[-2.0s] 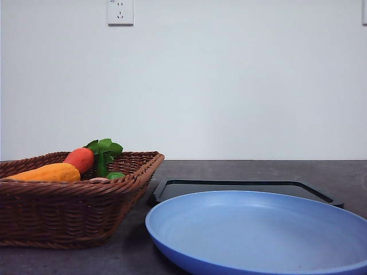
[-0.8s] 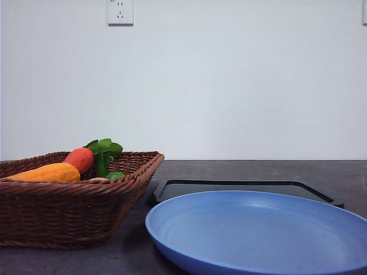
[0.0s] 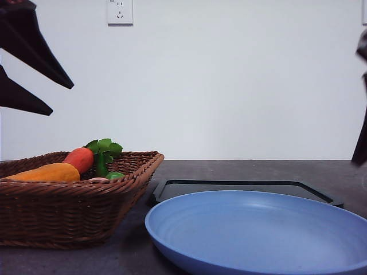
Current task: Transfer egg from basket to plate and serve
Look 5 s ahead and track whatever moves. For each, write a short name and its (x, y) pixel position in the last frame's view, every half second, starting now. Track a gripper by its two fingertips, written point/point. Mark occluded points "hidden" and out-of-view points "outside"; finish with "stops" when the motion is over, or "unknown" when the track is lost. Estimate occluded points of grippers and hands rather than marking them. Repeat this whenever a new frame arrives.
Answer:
blue plate: (263, 237) (263, 237) (261, 231) (296, 174) (299, 167) (302, 164) (302, 164) (299, 161) (289, 153) (284, 158) (274, 168)
brown egg: (99, 194) (99, 194) (99, 194) (99, 194) (99, 194) (98, 194) (102, 176) (141, 132) (228, 107) (254, 134) (278, 151)
left gripper: (72, 87)/(51, 113) (76, 82)/(53, 112) (85, 74)/(56, 115) (107, 120)/(65, 153) (116, 161)/(74, 177) (120, 185)/(81, 191) (122, 166)/(87, 172) (162, 121)/(124, 129) (251, 97)/(211, 105) (270, 120)/(231, 123) outside
right gripper: (355, 164)/(366, 169) (327, 223)/(348, 228) (337, 221)/(346, 226) outside outside outside outside outside outside outside outside

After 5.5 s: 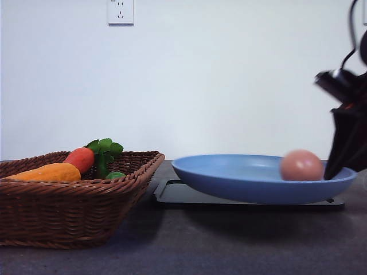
blue plate: (264, 179) (254, 181) (243, 183) stops
brown egg: (302, 168) (258, 170) (212, 173) (203, 174) (204, 174) (204, 174) (200, 174) (198, 174) (199, 174) (201, 174) (197, 174)
left gripper: outside outside outside outside (71, 45)/(67, 48) (49, 54)/(45, 58) (33, 71)/(30, 75) (24, 80)/(20, 85) outside outside outside
right gripper: (326, 179)/(336, 183) (307, 178)/(321, 185) (287, 178)/(305, 187) (304, 135)/(315, 140) (320, 82)/(325, 83) (342, 44)/(345, 48) (347, 70)/(350, 74) (350, 85)/(353, 89) stops

